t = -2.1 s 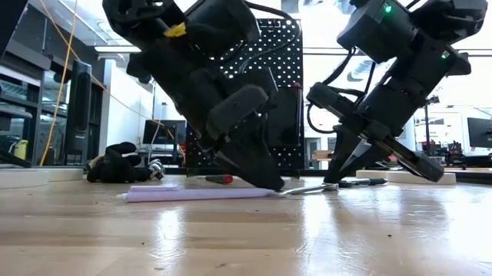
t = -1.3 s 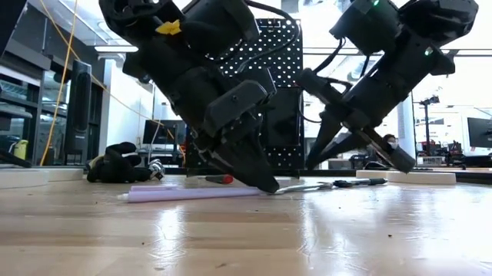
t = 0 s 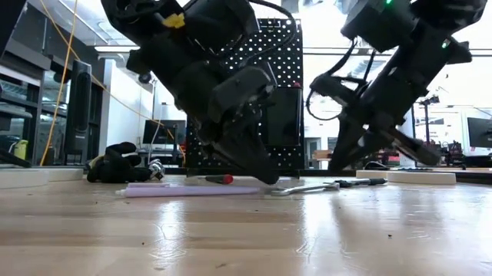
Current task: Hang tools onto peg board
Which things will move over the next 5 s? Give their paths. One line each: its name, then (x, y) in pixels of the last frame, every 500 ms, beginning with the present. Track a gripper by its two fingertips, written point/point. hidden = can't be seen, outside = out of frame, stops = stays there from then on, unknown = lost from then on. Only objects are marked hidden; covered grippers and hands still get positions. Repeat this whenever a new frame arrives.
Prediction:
robot's left gripper: (274, 164)/(275, 163) (279, 134)/(283, 130) (280, 130)/(284, 126) (280, 130)/(284, 126) (280, 130)/(284, 127) (279, 131)/(283, 127) (279, 130)/(284, 127) (280, 130)/(284, 127) (279, 132)/(283, 128) (280, 135)/(285, 130) (267, 141)/(273, 137)
robot's right gripper: (330, 170)/(330, 170) (339, 170)/(339, 170) (333, 172)/(333, 172) (329, 180)/(329, 180) (347, 189)/(347, 189) (320, 172)/(320, 172) (324, 176)/(324, 176) (321, 185)/(321, 185) (323, 187)/(323, 187) (309, 168)/(309, 168) (308, 170)/(308, 170)

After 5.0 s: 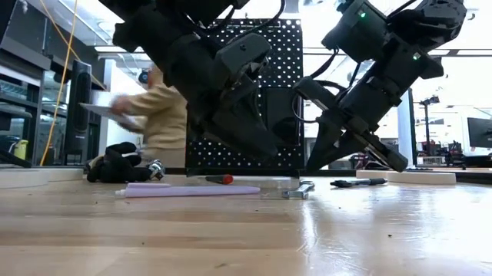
silver combination wrench: (301, 189) (301, 189) (299, 188) (294, 184) (298, 185) (302, 186) (310, 188) (299, 184) (283, 182) (275, 182) (275, 184)
robot's left gripper: (267, 141)/(273, 137) (268, 140)/(274, 136) (272, 136)/(278, 132) (275, 151)/(284, 144) (273, 179)/(297, 155) (291, 180)/(316, 149) (292, 191)/(318, 161) (253, 133)/(272, 105) (204, 92)/(218, 83) stops
robot's right gripper: (308, 170)/(308, 170) (305, 175)/(305, 175) (299, 182)/(299, 182) (305, 198)/(305, 198) (300, 195)/(300, 195) (295, 191)/(295, 191) (299, 196)/(299, 196) (302, 198)/(302, 198) (308, 196)/(308, 196) (280, 167)/(280, 167) (274, 158)/(274, 158)

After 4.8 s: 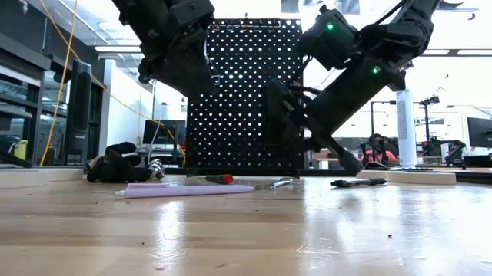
silver combination wrench: (275, 184) (275, 184) (275, 184) (271, 182) (266, 181) (261, 179) (258, 180) (256, 180) (256, 180) (260, 182) (266, 185)
robot's left gripper: (203, 89)/(214, 81) (202, 89)/(216, 79) (205, 87)/(221, 76) (209, 85)/(226, 72) (208, 85)/(225, 73) (210, 83)/(225, 74) (243, 133)/(255, 126) (233, 165)/(250, 155) (231, 174)/(251, 153) (239, 171)/(251, 155) (257, 173)/(258, 171)
robot's right gripper: (273, 162)/(273, 162) (299, 168)/(299, 168) (290, 165)/(290, 165) (286, 174)/(286, 174) (296, 189)/(296, 189) (301, 193)/(301, 193) (295, 189)/(295, 189) (295, 189)/(295, 189) (294, 188)/(294, 188) (293, 187)/(293, 187) (287, 182)/(287, 182)

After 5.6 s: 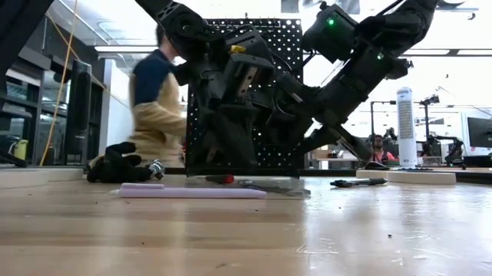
silver combination wrench: (274, 189) (274, 189) (274, 189) (274, 189) (276, 188) (283, 185) (291, 183) (302, 183) (300, 183) (292, 183) (284, 187)
robot's left gripper: (249, 151)/(250, 151) (215, 158)/(215, 158) (254, 144)/(254, 144) (257, 146)/(257, 146) (254, 153)/(254, 153) (248, 167)/(248, 167) (247, 187)/(247, 187) (255, 187)/(255, 187) (256, 186)/(256, 186) (260, 183)/(260, 183) (263, 180)/(263, 180)
robot's right gripper: (284, 156)/(288, 159) (282, 128)/(290, 138) (317, 150)/(317, 150) (336, 150)/(336, 150) (336, 149)/(336, 149) (336, 150)/(336, 150) (340, 149)/(340, 149) (316, 163)/(340, 184) (307, 183)/(332, 207) (309, 203)/(321, 212) (306, 214)/(306, 214)

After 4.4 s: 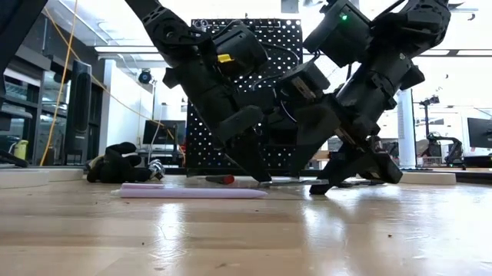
silver combination wrench: (294, 182) (284, 187) (293, 186) (312, 184) (324, 184) (332, 183) (332, 183) (332, 183) (333, 181) (337, 173) (312, 123)
robot's left gripper: (259, 184)/(259, 184) (262, 181)/(262, 181) (260, 182)/(260, 182) (265, 194)/(265, 194) (271, 191)/(271, 191) (275, 188)/(275, 188) (276, 187)/(276, 187) (278, 185)/(278, 185) (280, 183)/(280, 183) (275, 150)/(275, 150) (242, 75)/(242, 75)
robot's right gripper: (302, 196)/(321, 211) (306, 213)/(306, 214) (310, 199)/(310, 199) (319, 142)/(319, 142) (331, 147)/(342, 160) (336, 138)/(337, 140) (348, 171)/(344, 167) (360, 202)/(353, 195) (356, 206)/(356, 205) (362, 181)/(362, 181) (326, 133)/(326, 133)

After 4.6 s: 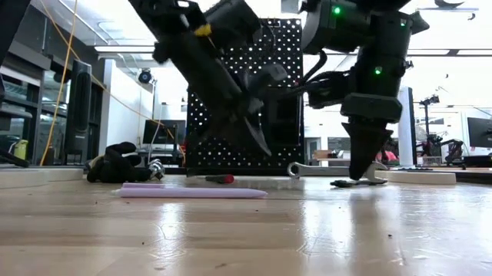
silver combination wrench: (337, 171) (306, 111) (274, 50) (253, 9) (251, 2) hidden hidden (251, 29) (298, 51) (348, 2) hidden
robot's left gripper: (265, 144)/(265, 144) (237, 45)/(237, 45) (228, 9)/(228, 9) outside outside outside outside (277, 34)/(277, 34) (285, 68)/(285, 68) (284, 61)/(284, 61) outside
robot's right gripper: (360, 177)/(360, 177) (305, 109)/(305, 109) (246, 44)/(246, 44) (231, 10)/(231, 10) outside outside outside (273, 32)/(273, 32) (331, 61)/(331, 61) (354, 13)/(354, 13) (306, 3)/(306, 3)

